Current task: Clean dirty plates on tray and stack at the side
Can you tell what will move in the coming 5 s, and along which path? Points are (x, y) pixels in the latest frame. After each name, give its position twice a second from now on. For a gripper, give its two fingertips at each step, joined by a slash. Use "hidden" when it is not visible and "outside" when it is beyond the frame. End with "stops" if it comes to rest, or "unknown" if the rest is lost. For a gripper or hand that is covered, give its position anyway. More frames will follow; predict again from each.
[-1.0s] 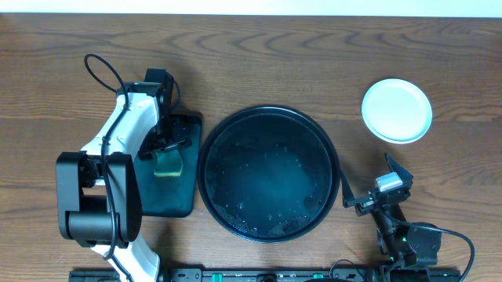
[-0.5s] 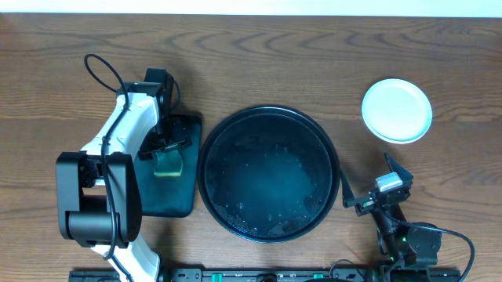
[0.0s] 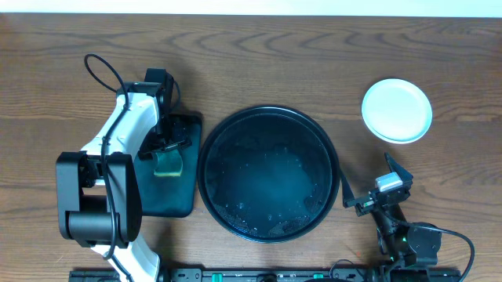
robot's left gripper: (153, 156)/(181, 148) (153, 156)/(181, 148) (146, 143)/(176, 137) (127, 91)/(162, 87) (93, 83)/(136, 76) (95, 124)/(136, 119) (107, 144)/(145, 141) (105, 150)/(143, 146) (122, 158)/(156, 154) (127, 162)/(160, 158) (127, 162)/(160, 158)

